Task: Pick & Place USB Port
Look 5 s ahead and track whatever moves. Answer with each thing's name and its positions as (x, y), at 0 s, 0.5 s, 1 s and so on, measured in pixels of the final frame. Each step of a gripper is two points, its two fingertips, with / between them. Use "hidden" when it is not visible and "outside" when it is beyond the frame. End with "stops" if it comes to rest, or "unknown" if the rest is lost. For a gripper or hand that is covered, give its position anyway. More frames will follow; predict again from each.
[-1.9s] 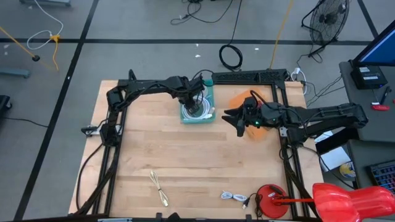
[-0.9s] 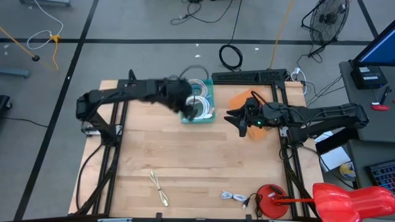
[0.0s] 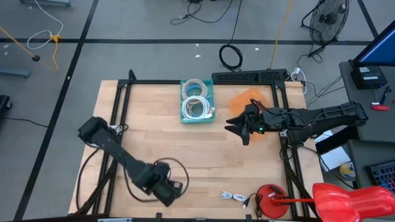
cream bundled USB cable: hidden hidden hidden (159, 188) (171, 167) (184, 147) (199, 137) (207, 141) (209, 142) (214, 139) (242, 121)
robot's left gripper: (161, 185)/(169, 187) (164, 197)/(172, 197) (159, 198)/(168, 198) (162, 201)/(169, 200) (164, 200)/(166, 200) (187, 171)/(189, 172) (205, 154)/(206, 156) (206, 162)/(208, 164) (209, 161)/(211, 163) (207, 168)/(211, 174) (198, 173)/(202, 179)
robot's right gripper: (225, 126)/(227, 122) (225, 130)/(227, 125) (227, 135)/(228, 130) (228, 139)/(229, 133) (227, 140)/(228, 134) (218, 147)/(219, 143) (208, 155)/(205, 151) (206, 151)/(204, 147) (206, 150)/(204, 147) (208, 147)/(208, 147) (238, 118)/(238, 118)

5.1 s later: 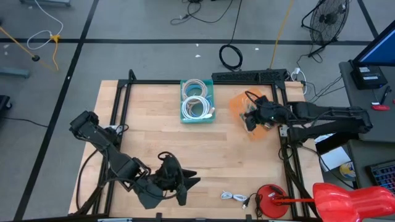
cream bundled USB cable: (249, 117) (257, 122) (257, 123) (254, 128) stops
orange plastic tray: (254, 113) (254, 113) (254, 113) (254, 114) (254, 117) (254, 119) stops
robot's left gripper: (198, 173)/(201, 179) (198, 174)/(201, 179) (195, 177)/(198, 182) (195, 176)/(198, 181) (195, 176)/(198, 181) (195, 175)/(198, 180) (197, 171)/(200, 176) (201, 168)/(204, 173) (204, 159)/(208, 163) (225, 172)/(228, 176) (226, 178)/(229, 181)
robot's right gripper: (244, 115)/(245, 115) (251, 108)/(251, 108) (251, 111)/(252, 111) (254, 123)/(254, 123) (255, 126)/(255, 126) (254, 129)/(256, 126) (238, 116)/(241, 112) (241, 148)/(240, 145) (249, 185)/(247, 180) (249, 199)/(248, 193) (243, 200)/(241, 193)

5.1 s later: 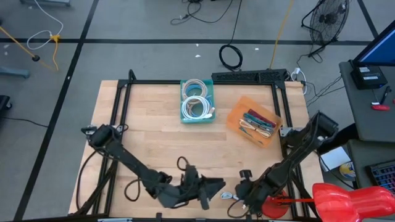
white bundled USB cable: (234, 196) (234, 197) (229, 188) (215, 145) (210, 119) (210, 117) (211, 115) (214, 116) (213, 116) (212, 116) (208, 118)
robot's left gripper: (225, 179)/(226, 183) (215, 184)/(217, 188) (213, 180)/(215, 185) (176, 142)/(180, 145) (176, 144)/(180, 147) (197, 122)/(197, 124) (210, 110)/(210, 113) (212, 115)/(212, 118) (212, 114)/(212, 117) (212, 110)/(212, 111) (208, 115)/(208, 115)
robot's right gripper: (242, 200)/(240, 194) (241, 198)/(240, 192) (234, 186)/(234, 186) (220, 145)/(220, 145) (214, 126)/(214, 126) (213, 122)/(213, 122) stops

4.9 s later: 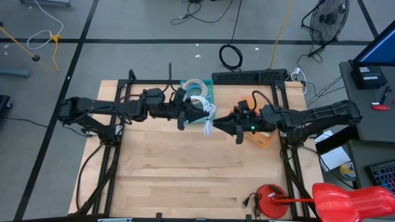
white bundled USB cable: (209, 119) (206, 112) (206, 111) (206, 111) (206, 112) (214, 114) (227, 117) (244, 126) (252, 131) (253, 134) (254, 136)
robot's left gripper: (209, 113)/(209, 113) (206, 107)/(206, 107) (206, 106)/(206, 106) (206, 106)/(206, 106) (206, 107)/(206, 107) (204, 107)/(204, 107) (200, 109)/(200, 110) (199, 116)/(199, 117) (199, 119)/(199, 121) stops
robot's right gripper: (213, 124)/(214, 121) (214, 113)/(216, 108) (209, 111)/(210, 106) (204, 112)/(204, 108) (203, 112)/(203, 111) (205, 114)/(205, 113) (225, 118)/(225, 117) (251, 123)/(252, 122) (255, 132)/(256, 131) (256, 133)/(257, 133) (256, 137)/(258, 135)

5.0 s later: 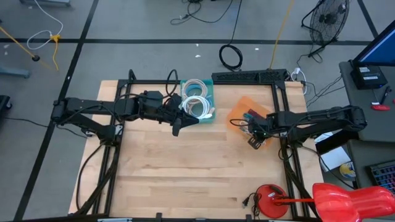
cream bundled USB cable: (255, 128) (255, 128) (255, 128) (256, 126) (256, 124) (256, 118) (257, 113) stops
white bundled USB cable: (254, 136) (254, 135) (254, 135) (254, 133) (253, 131) (252, 124) (252, 117) stops
orange plastic tray: (253, 121) (253, 121) (253, 121) (254, 119) (255, 117) (257, 112) (260, 108) stops
robot's left gripper: (199, 120)/(199, 122) (199, 122)/(199, 124) (199, 123)/(199, 124) (198, 124)/(199, 125) (198, 128)/(198, 129) (198, 130)/(198, 132) (197, 132)/(197, 134) (196, 135)/(196, 136) stops
robot's right gripper: (256, 137)/(258, 135) (250, 131)/(253, 128) (238, 133)/(238, 133) (234, 136)/(234, 136) (235, 126)/(235, 126) (240, 115)/(240, 115) (245, 107)/(245, 107) (247, 105)/(247, 105) (247, 100)/(247, 100) (257, 126)/(257, 126) (259, 135)/(259, 135)

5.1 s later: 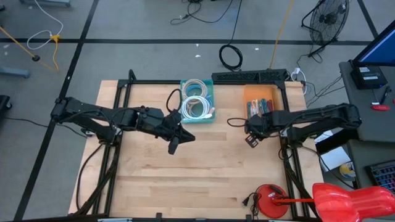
robot's left gripper: (195, 137)/(196, 139) (195, 137)/(195, 139) (194, 138)/(195, 140) (194, 139)/(194, 141) (194, 139)/(194, 141) (192, 139)/(193, 141) (191, 140)/(192, 141) (190, 142)/(190, 143) (189, 145)/(189, 147) stops
robot's right gripper: (259, 134)/(259, 134) (262, 126)/(262, 126) (262, 124)/(262, 124) (240, 121)/(240, 121) (213, 126)/(213, 126) (203, 125)/(203, 125) (205, 113)/(205, 113) (198, 130)/(198, 130) (199, 125)/(199, 125) (198, 117)/(198, 117) (198, 118)/(198, 118)

